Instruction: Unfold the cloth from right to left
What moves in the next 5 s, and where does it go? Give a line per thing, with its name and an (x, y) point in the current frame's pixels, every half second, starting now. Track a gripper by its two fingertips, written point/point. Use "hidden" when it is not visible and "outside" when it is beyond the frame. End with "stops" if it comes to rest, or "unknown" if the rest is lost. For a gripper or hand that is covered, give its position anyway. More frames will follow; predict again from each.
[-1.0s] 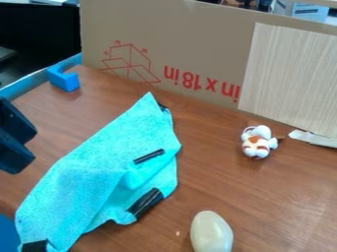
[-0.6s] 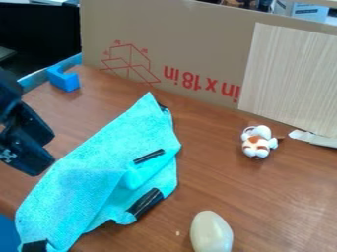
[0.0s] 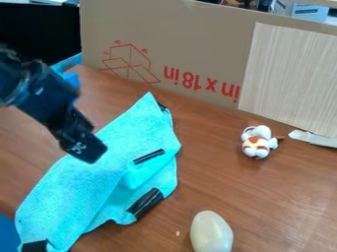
turquoise cloth with black tape: (102, 175) (102, 175) (102, 175) (102, 175) (102, 175) (101, 175) (100, 176) (98, 172) (90, 162) (70, 164) (62, 167)
black robot gripper: (100, 156)/(92, 130) (121, 149)/(114, 137) (133, 154)/(128, 144) (145, 159)/(141, 150) (157, 165)/(155, 156) (144, 156)/(144, 146) (130, 147)/(134, 137) (93, 130)/(99, 120) (35, 114)/(41, 106) (2, 100)/(7, 93) outside

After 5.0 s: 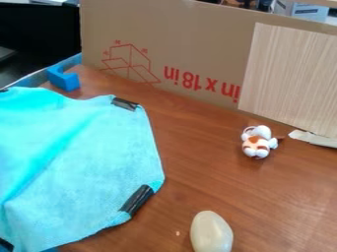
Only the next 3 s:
turquoise cloth with black tape: (62, 167) (52, 164) (48, 164) (46, 165) (46, 165) (48, 165) (54, 166)
black robot gripper: outside outside outside outside (34, 125)/(31, 115) (71, 153)/(67, 143) (87, 157)/(83, 148)

